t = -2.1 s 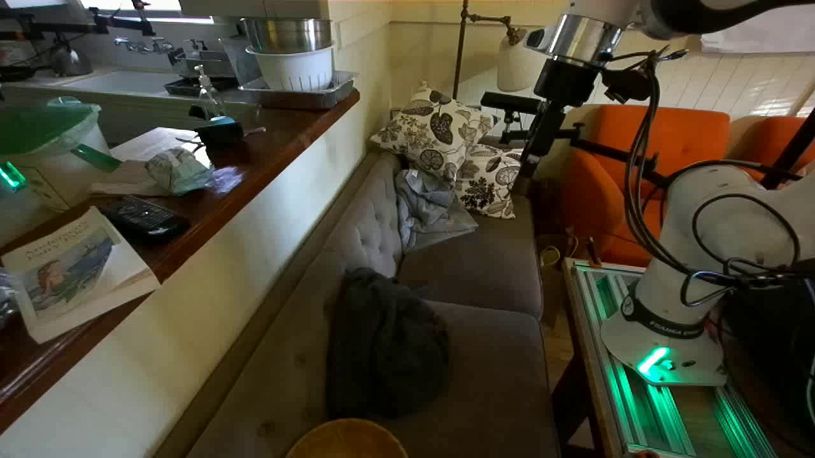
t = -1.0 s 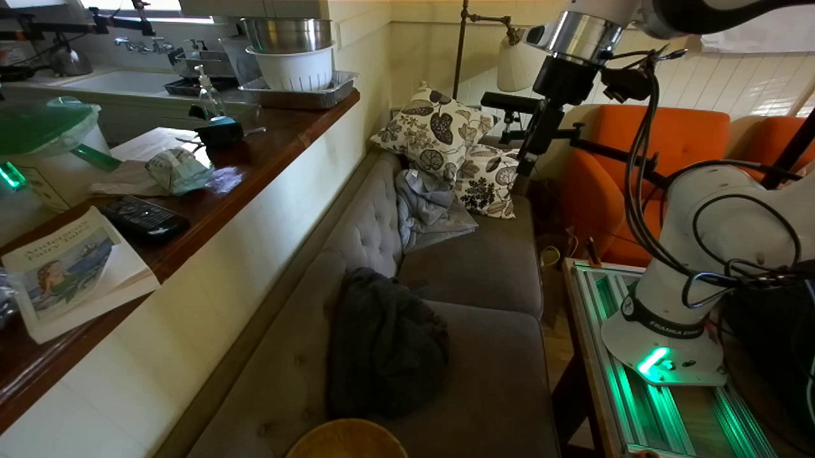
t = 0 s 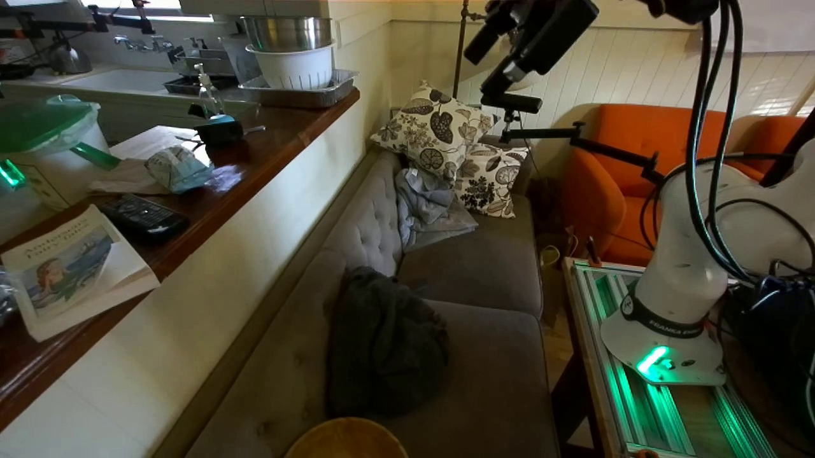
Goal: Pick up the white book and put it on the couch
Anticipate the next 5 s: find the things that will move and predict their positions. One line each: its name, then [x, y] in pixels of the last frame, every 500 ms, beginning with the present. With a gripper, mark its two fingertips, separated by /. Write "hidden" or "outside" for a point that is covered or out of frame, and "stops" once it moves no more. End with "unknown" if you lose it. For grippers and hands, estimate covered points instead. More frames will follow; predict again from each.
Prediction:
gripper: [467, 58]/[482, 92] outside/[364, 38] outside/[311, 33] outside/[249, 79] [118, 37]/[169, 133] [107, 162]/[180, 228] [107, 167]/[180, 233] [107, 167]/[180, 233] [111, 201]/[186, 260] [129, 206]/[196, 260] [128, 206]/[196, 260]

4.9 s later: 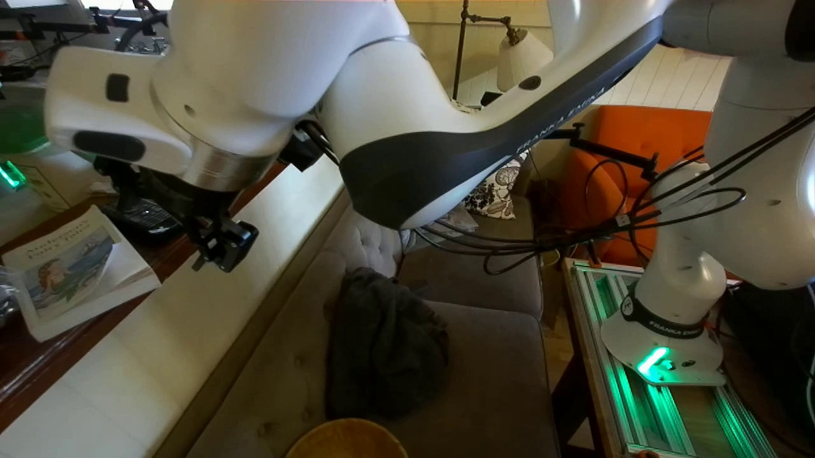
gripper: [128, 206]/[196, 260] [128, 206]/[196, 260] [128, 206]/[196, 260] [89, 194]/[164, 255] [82, 205]/[163, 257] [58, 216]/[139, 270] [85, 264]/[160, 308] [91, 279]/[160, 324] [40, 261]/[116, 316] [45, 271]/[113, 325] [52, 269]/[115, 321]

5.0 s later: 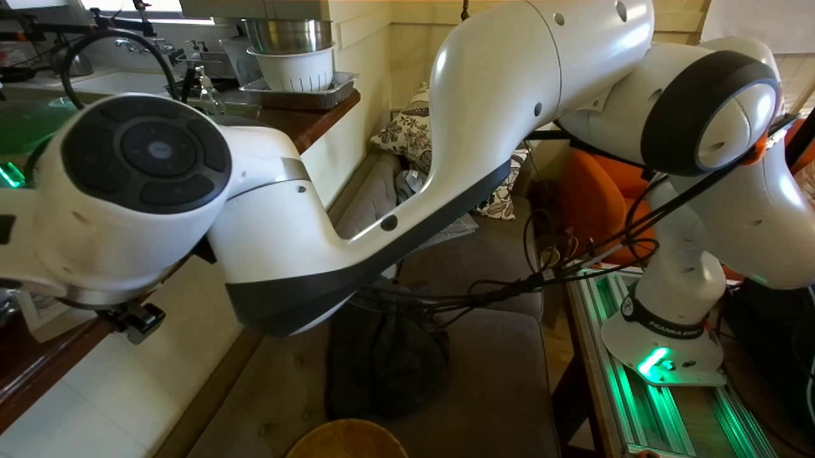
white book: [79, 272] [79, 272] [79, 272] [82, 269] [93, 255] [109, 229] [132, 230] [156, 230] [235, 261] [318, 336] [355, 392]
gripper: [52, 269]/[115, 321] [56, 262]/[115, 314] [77, 272]/[133, 319] [94, 266]/[142, 298] [110, 255]/[137, 272] [120, 206]/[139, 218] [97, 160]/[115, 178] [167, 184]/[184, 199] [271, 227]/[285, 237] [300, 305]/[315, 311] [318, 271]/[336, 280]

